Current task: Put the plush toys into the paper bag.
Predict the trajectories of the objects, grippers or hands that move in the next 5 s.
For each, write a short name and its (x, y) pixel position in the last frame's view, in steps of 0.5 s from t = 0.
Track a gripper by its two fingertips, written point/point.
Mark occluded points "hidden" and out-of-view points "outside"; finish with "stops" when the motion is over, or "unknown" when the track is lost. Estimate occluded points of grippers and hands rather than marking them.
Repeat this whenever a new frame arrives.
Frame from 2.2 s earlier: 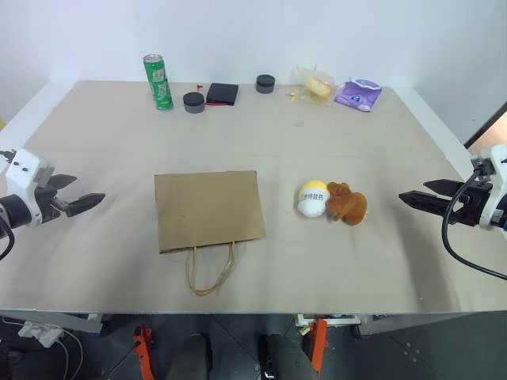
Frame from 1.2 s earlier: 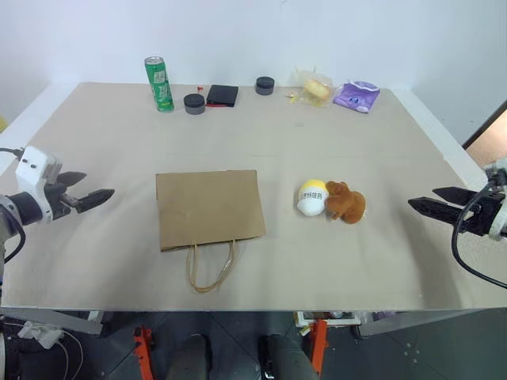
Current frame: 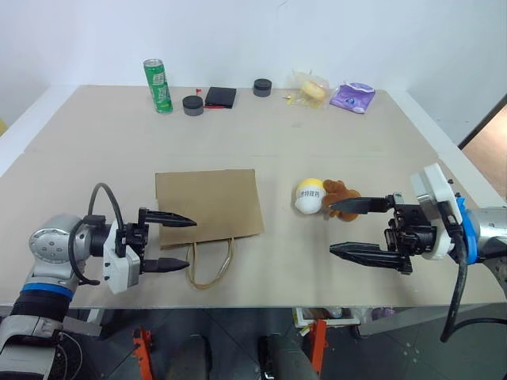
brown paper bag: (208, 208) (208, 208) (208, 208) (209, 208) (209, 207) (214, 203) (222, 200) (225, 194) (224, 185) (222, 178) (222, 175)
left gripper: (197, 224)/(190, 264) (211, 223)/(205, 261) (197, 213)/(195, 251) (203, 223)/(202, 251) (216, 239)/(214, 254) (219, 219)/(219, 223) (219, 175)/(221, 179) (214, 124)/(218, 127) (217, 125)/(220, 128) (219, 126)/(222, 130) (221, 127)/(224, 131)
right gripper: (329, 206)/(330, 250) (328, 202)/(326, 246) (328, 201)/(325, 243) (328, 200)/(324, 242) (328, 199)/(324, 241) (306, 201)/(302, 233) (269, 205)/(266, 221) (240, 207)/(238, 211) (246, 191)/(243, 195) (273, 176)/(265, 183) (359, 177)/(336, 186)

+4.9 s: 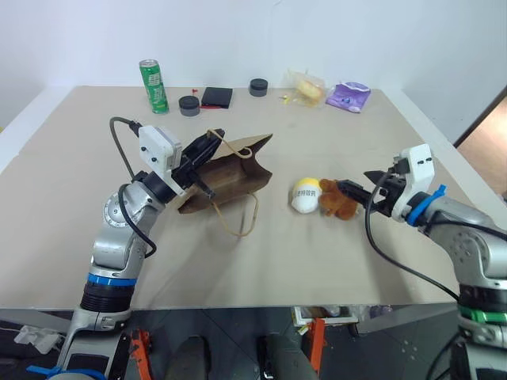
brown paper bag: (222, 175) (224, 175) (222, 174) (222, 170) (224, 168) (224, 170) (224, 170) (221, 169) (219, 168) stops
brown plush animal: (337, 199) (339, 203) (326, 148) (279, 151) (233, 163) (221, 183) (223, 181) (219, 180) (217, 179) stops
yellow and white plush capsule: (306, 196) (307, 197) (305, 197) hidden hidden hidden (303, 197) (294, 188) (253, 155) (207, 168) (200, 170)
left gripper: (221, 129)/(224, 132) (220, 121)/(224, 124) (220, 117)/(224, 120) (219, 113)/(223, 116) (219, 109)/(223, 113) (218, 109)/(222, 113) (217, 106)/(221, 110) (219, 107)/(222, 111) (217, 107)/(221, 111) stops
right gripper: (364, 173)/(336, 184) (341, 192)/(335, 197) (334, 132)/(330, 136) (287, 138)/(283, 143) (238, 157)/(234, 161) (256, 147)/(239, 155) (326, 160)/(303, 171) (292, 184)/(286, 190) (257, 154)/(252, 159) (214, 162)/(204, 171) (230, 154)/(211, 174)

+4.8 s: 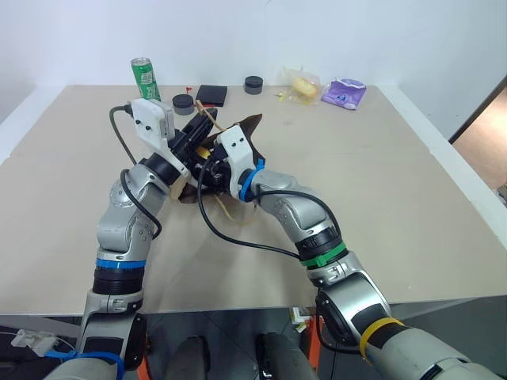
brown paper bag: (216, 162) (219, 168) (219, 167) (219, 162) (222, 163) (222, 166) (219, 166) (219, 167) (219, 168) (221, 168) (225, 169)
brown plush animal: (214, 176) (218, 179) (217, 178) (219, 176) (225, 172) hidden hidden hidden hidden hidden hidden
yellow and white plush capsule: (202, 165) (197, 176) (197, 175) (198, 170) (208, 175) (211, 175) (209, 173) (209, 173) hidden hidden hidden
left gripper: (213, 108)/(217, 111) (214, 107)/(218, 111) (217, 106)/(221, 110) (211, 107)/(215, 111) (208, 103)/(212, 106) (200, 110)/(217, 114) (182, 127)/(211, 132) (179, 154)/(203, 167) (180, 176)/(203, 193) (195, 176)/(219, 193) (207, 176)/(217, 184)
right gripper: (211, 158)/(195, 171) (260, 148)/(236, 178) (262, 190)/(262, 225) (253, 162)/(248, 180) (259, 141)/(256, 150) (271, 118)/(255, 148) (270, 121)/(247, 156) (237, 156)/(226, 171) (212, 173)/(210, 177) (205, 171)/(202, 174) (204, 169)/(202, 172)

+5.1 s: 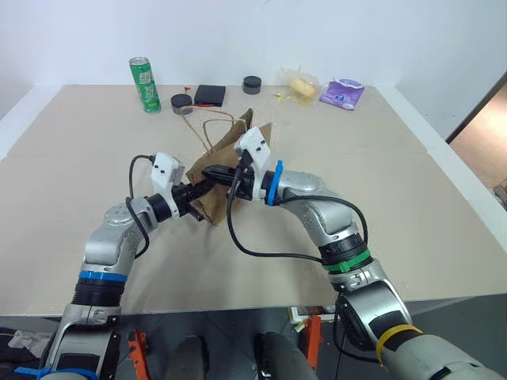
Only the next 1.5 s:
brown paper bag: (227, 169) (246, 187) (257, 237) (254, 235)
left gripper: (209, 176)/(215, 181) (215, 192)/(220, 196) (221, 233)/(225, 237) (204, 195)/(206, 227)
right gripper: (204, 169)/(202, 172) (326, 149)/(330, 175) (350, 150)/(361, 188) (356, 154)/(362, 188)

